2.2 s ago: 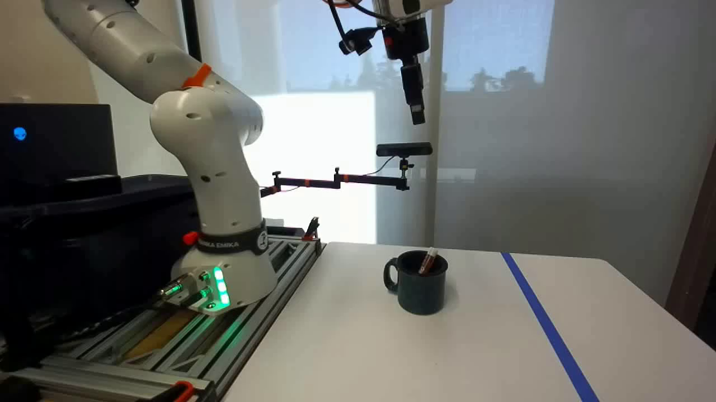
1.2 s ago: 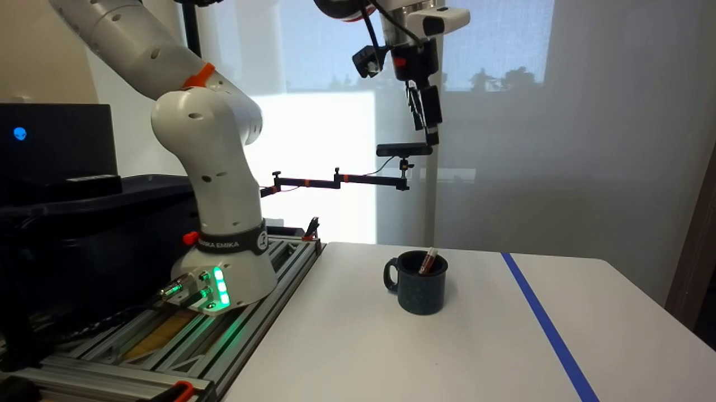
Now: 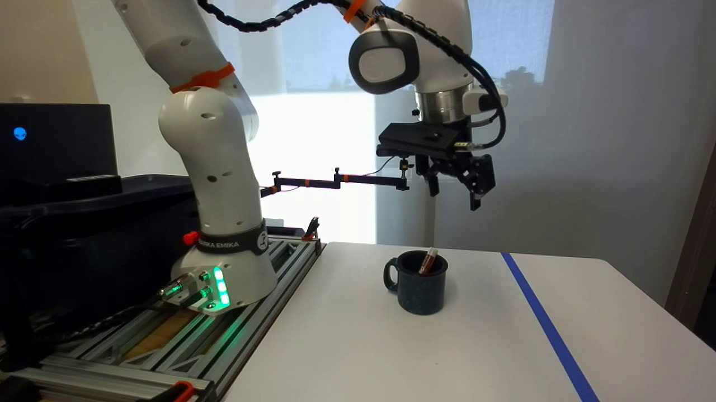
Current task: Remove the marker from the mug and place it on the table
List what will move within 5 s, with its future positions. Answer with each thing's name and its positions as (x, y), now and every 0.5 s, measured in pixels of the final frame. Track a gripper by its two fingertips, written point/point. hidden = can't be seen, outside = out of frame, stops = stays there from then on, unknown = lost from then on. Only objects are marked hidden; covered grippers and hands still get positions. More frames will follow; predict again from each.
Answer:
gripper: (474, 208)/(436, 195) (466, 231)/(427, 217) (458, 243)/(420, 228) (457, 250)/(420, 235) (457, 251)/(420, 236) (459, 252)/(420, 237) (454, 253)/(423, 241) (446, 256)/(425, 247) (440, 263)/(422, 254) (434, 266)/(415, 257) (433, 264)/(415, 255)

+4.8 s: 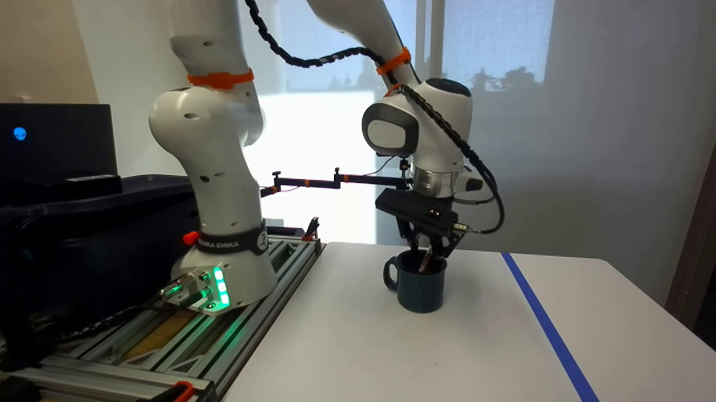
red and white marker: (420, 275) (416, 269) (413, 263) (412, 255) (432, 221) (460, 241) (461, 285) (469, 313) (475, 317) (479, 319) (482, 320)
gripper: (432, 265)/(414, 256) (431, 265)/(417, 259) (424, 266)/(416, 263) (418, 245)/(409, 242) (438, 215)/(429, 213) (467, 234)/(457, 233) (467, 282)/(456, 281) (477, 304)/(466, 301) (487, 305)/(477, 301) (498, 296)/(466, 284) (503, 282)/(458, 263)

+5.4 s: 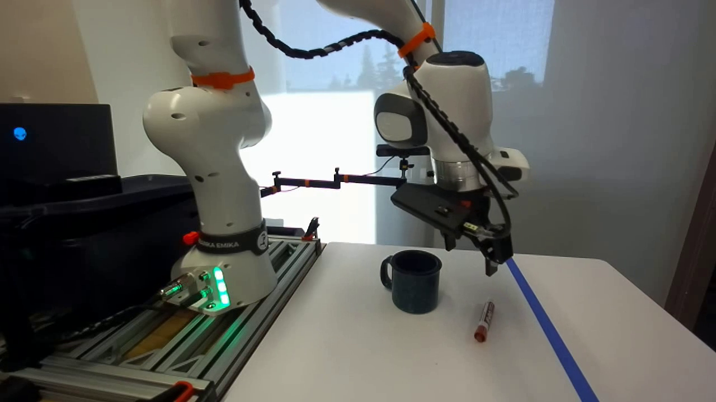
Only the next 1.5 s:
gripper: (490, 272)/(452, 250) (474, 272)/(445, 248) (459, 235)/(439, 215) (466, 217)/(448, 201)

